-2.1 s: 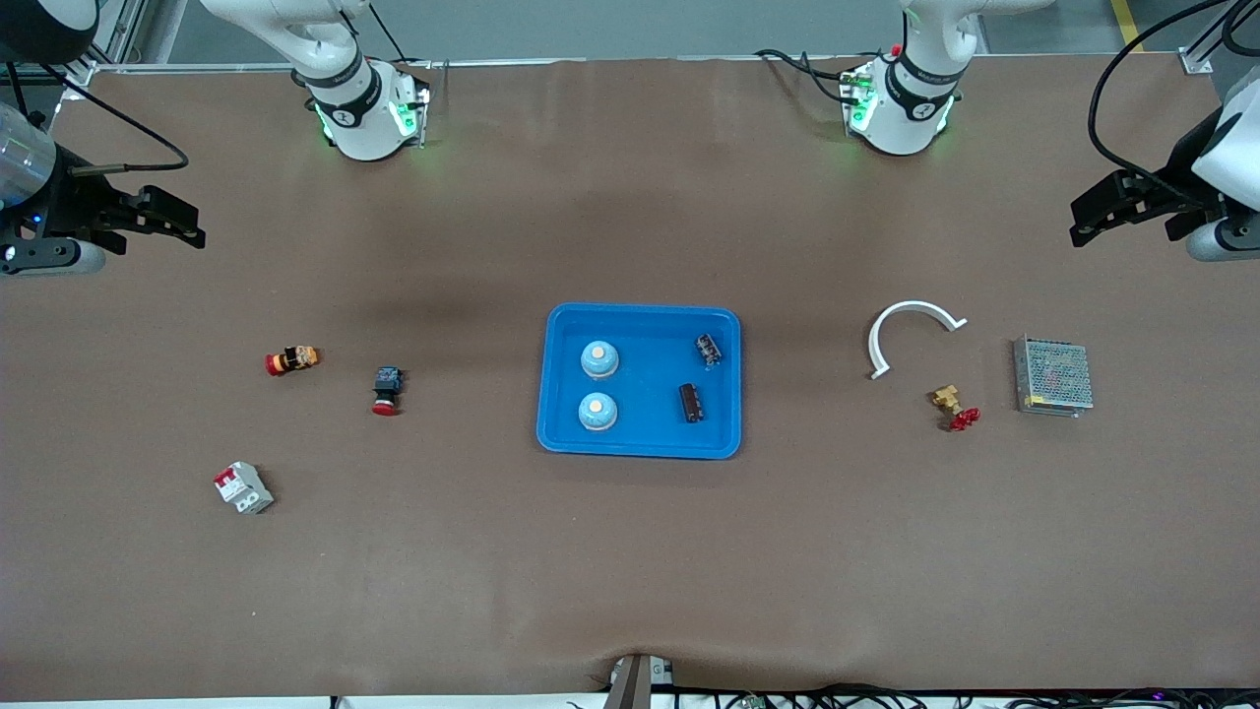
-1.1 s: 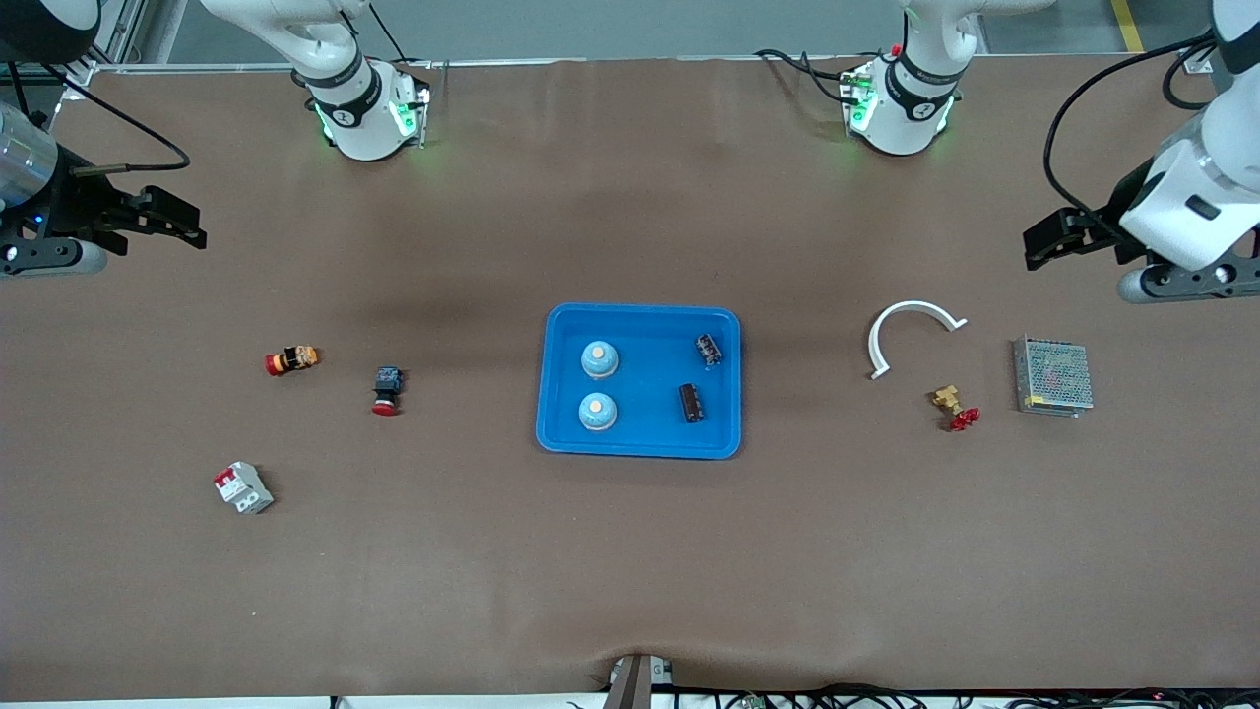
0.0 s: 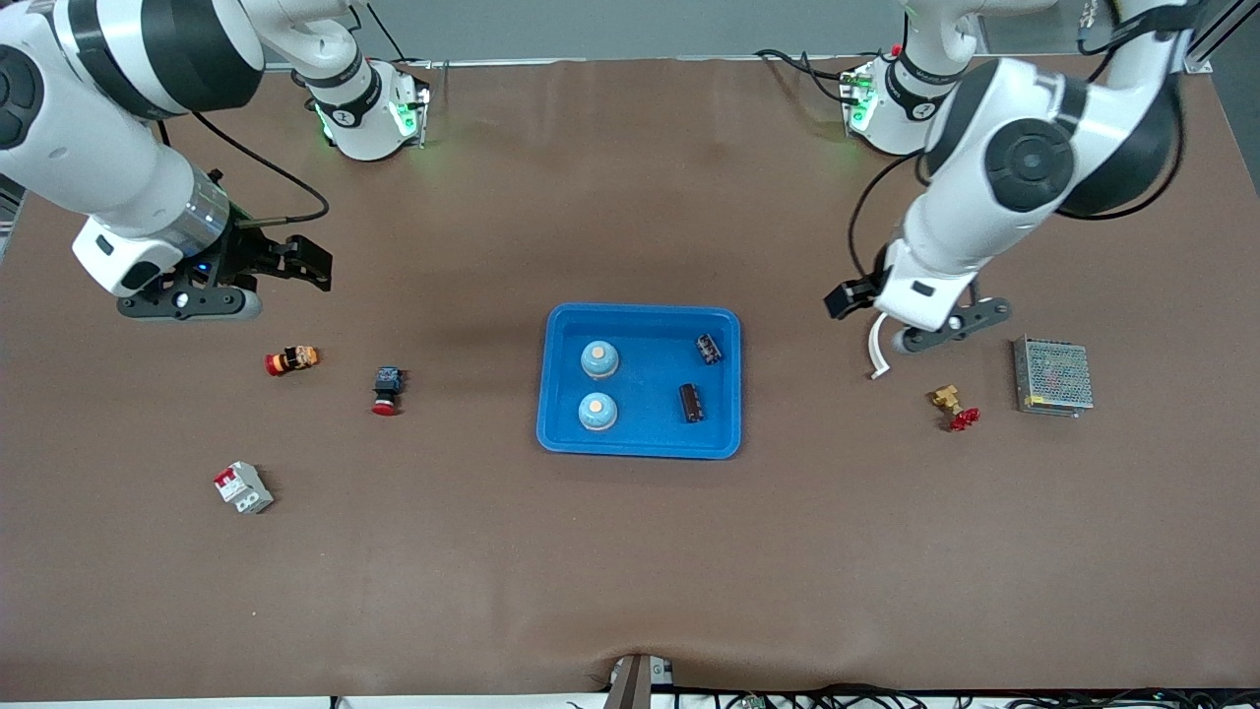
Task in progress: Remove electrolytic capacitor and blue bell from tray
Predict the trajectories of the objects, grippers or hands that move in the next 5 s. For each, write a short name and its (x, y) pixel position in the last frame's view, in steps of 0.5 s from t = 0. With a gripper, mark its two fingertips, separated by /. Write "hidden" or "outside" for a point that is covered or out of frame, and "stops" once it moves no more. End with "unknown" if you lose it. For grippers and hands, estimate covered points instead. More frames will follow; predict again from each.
robot's left gripper: (841, 312)/(901, 291) (762, 331)/(810, 307) (719, 348)/(757, 326) (700, 351)/(734, 333) (692, 352)/(720, 336) (694, 356)/(717, 343) (695, 353)/(710, 345) (698, 363)/(714, 353) (766, 373)/(783, 363) (865, 384)/(882, 373) (937, 399)/(954, 388)
robot's right gripper: (258, 287)/(326, 284) (299, 298)/(366, 297) (316, 305)/(382, 304) (321, 305)/(386, 304) (364, 302)/(429, 304) (410, 309)/(472, 313) (466, 306)/(525, 313) (497, 311)/(555, 319) (531, 320)/(586, 328) (558, 332)/(611, 340) (563, 346)/(614, 354)

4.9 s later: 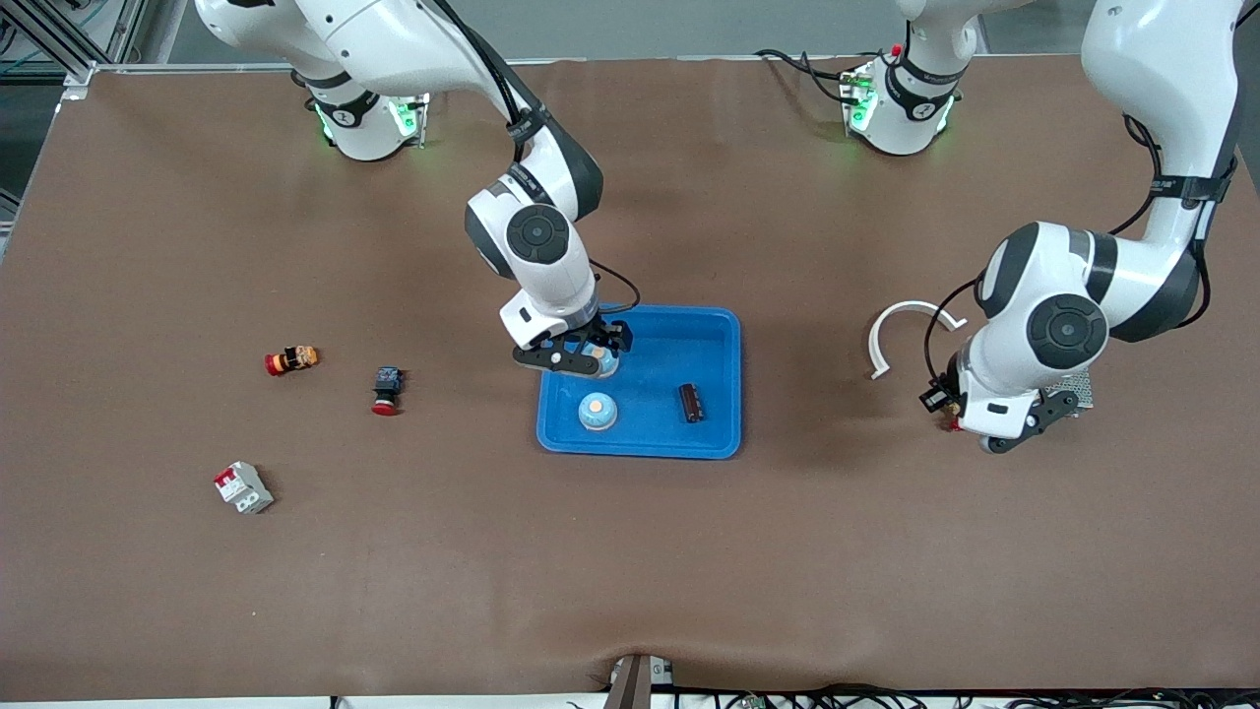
blue bell: (598, 358) (598, 358) (598, 358) (598, 358) (598, 358) (598, 358) (598, 358) (595, 357) (541, 362) (454, 372) (375, 382)
robot's left gripper: (936, 394)/(953, 383) (914, 417)/(930, 406) (900, 419)/(916, 410) (892, 430)/(921, 413) (879, 436)/(926, 409) (775, 419)/(821, 390) (699, 405)/(741, 384) (672, 397)/(707, 384) (675, 399)/(699, 391) (677, 404)/(694, 399) (720, 404)/(739, 397)
robot's right gripper: (563, 343)/(614, 351) (565, 353)/(615, 361) (571, 353)/(621, 360) (571, 355)/(620, 361) (571, 356)/(621, 362) (573, 358)/(621, 364) (583, 362)/(616, 366) (580, 360)/(614, 365) (512, 359)/(551, 360) (419, 362)/(460, 357) (322, 380)/(364, 368)

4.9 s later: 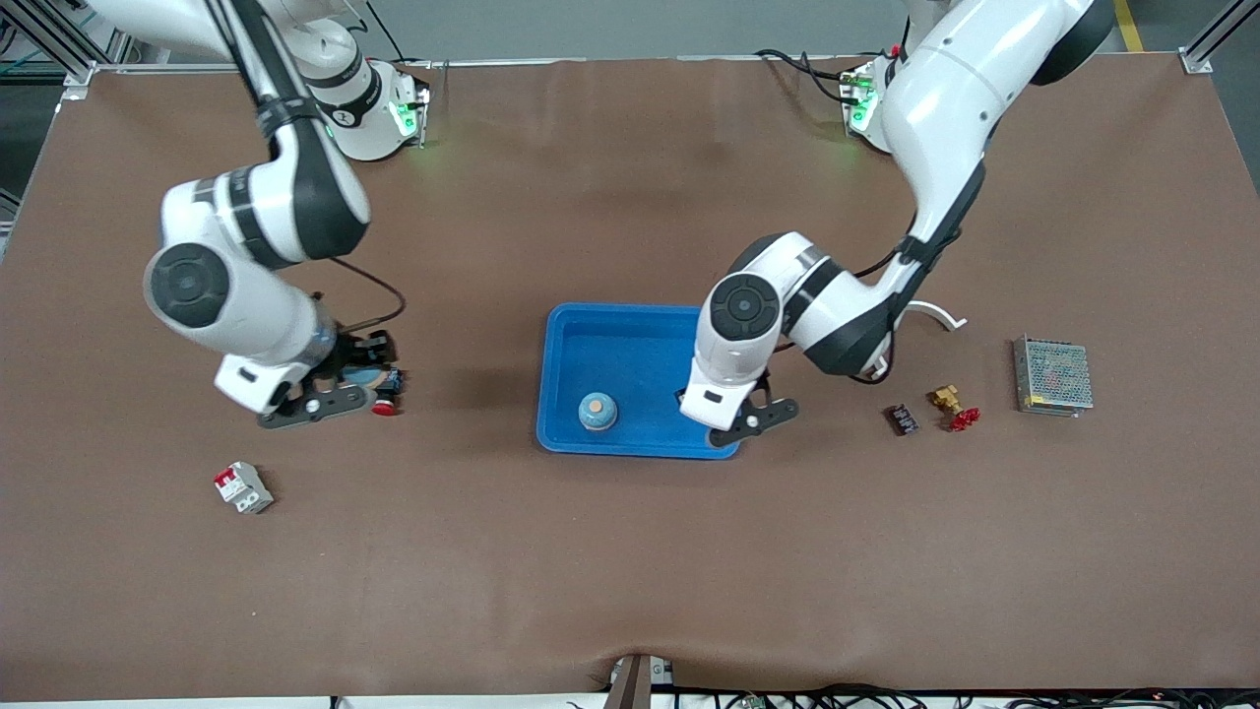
blue bell: (384, 380) (336, 390) (288, 400) (292, 419) (305, 432) (318, 435) stops
robot's left gripper: (707, 405)/(725, 398) (799, 401)/(817, 391) (896, 387)/(914, 378) (903, 366)/(919, 358) (907, 355)/(924, 348) (907, 349)/(924, 342) (906, 349)/(926, 341) (914, 374)/(963, 353) (933, 391)/(990, 366) (951, 392)/(1014, 363) (981, 391)/(1048, 358)
robot's right gripper: (343, 374)/(385, 364) (263, 389)/(302, 373) (258, 410)/(295, 392) (274, 432)/(309, 415) (287, 443)/(320, 425) (301, 446)/(333, 428) (307, 449)/(338, 431) (294, 455)/(340, 430) (280, 452)/(332, 431) (356, 430)/(413, 426) (453, 407)/(507, 419)

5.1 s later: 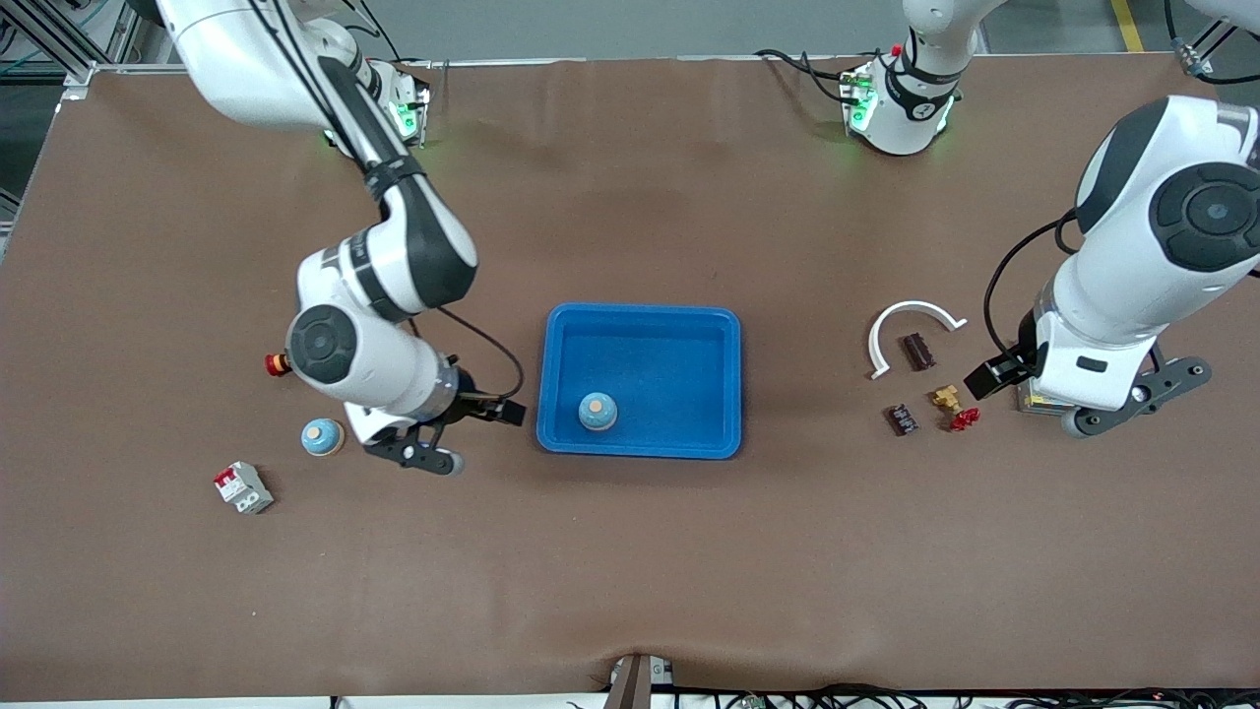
blue bell: (596, 410) (596, 410) (596, 410) (596, 410) (596, 410) (596, 410) (596, 410) (596, 411) (591, 416) (541, 437) (478, 463)
robot's left gripper: (984, 390)/(1050, 356) (990, 381)/(1060, 349) (1011, 373)/(1086, 346) (1030, 352)/(1107, 328) (1095, 310)/(1182, 296) (1078, 261)/(1165, 250) (1072, 256)/(1157, 246) (1076, 253)/(1161, 243) (1053, 253)/(1137, 245) stops
robot's right gripper: (461, 405)/(515, 418) (532, 392)/(583, 409) (555, 391)/(605, 407) (566, 391)/(616, 406) (568, 398)/(616, 412) (568, 397)/(616, 410) (574, 395)/(622, 408) (581, 399)/(616, 409) (575, 407)/(610, 417) (540, 420)/(577, 429) (462, 450)/(502, 453)

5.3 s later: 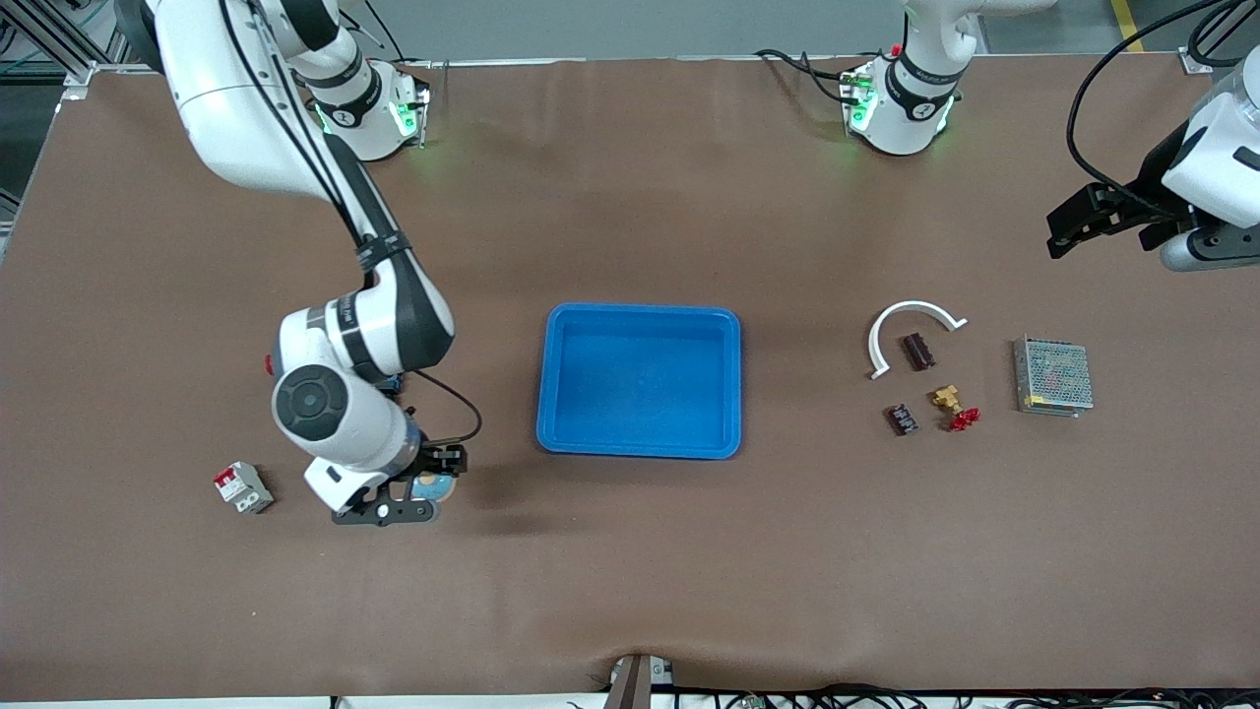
blue bell: (435, 481) (371, 500) (354, 501) (344, 501) stops
robot's right gripper: (412, 472)/(453, 470) (343, 499)/(383, 485) (319, 507)/(356, 487) (324, 506)/(358, 484) (314, 507)/(346, 484) (317, 506)/(350, 483) (317, 509)/(358, 480) (314, 506)/(360, 474) (290, 470)/(345, 444) (238, 382)/(305, 361) (187, 272)/(263, 254)

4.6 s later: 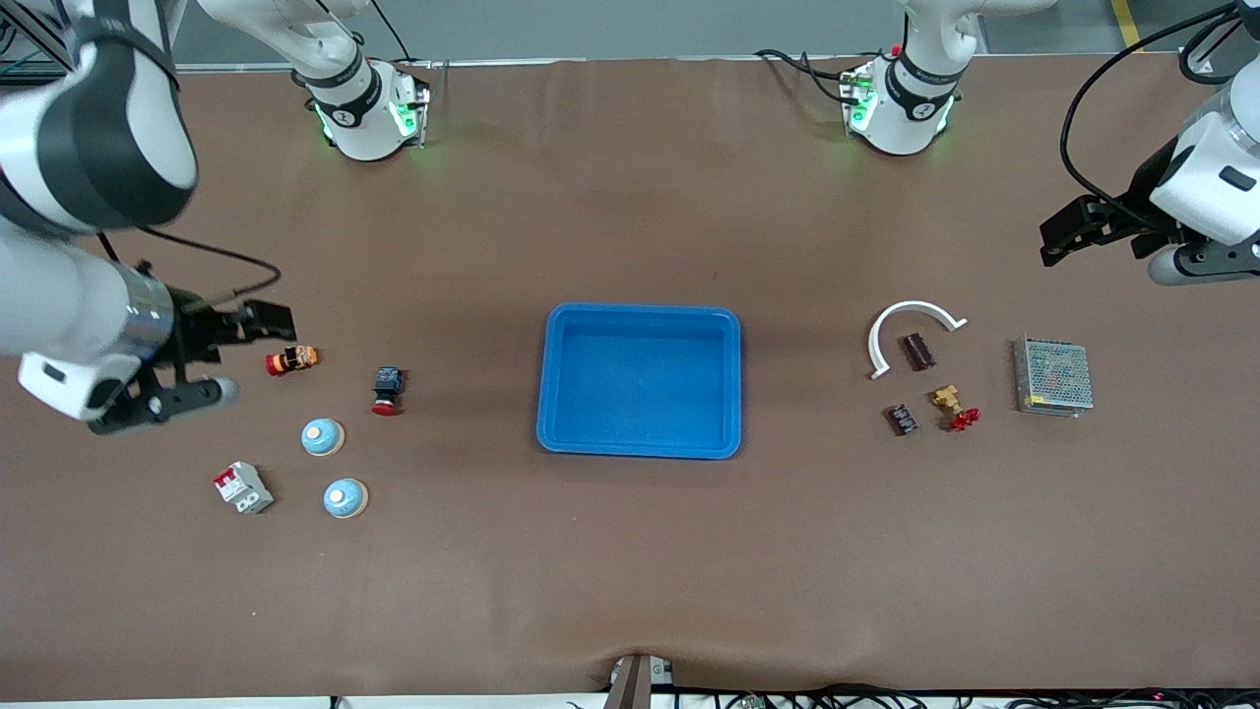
robot's right gripper: (222, 353)/(292, 333) (178, 244)/(255, 227) (137, 190)/(215, 178) (111, 179)/(187, 171) (91, 180)/(167, 174) stops

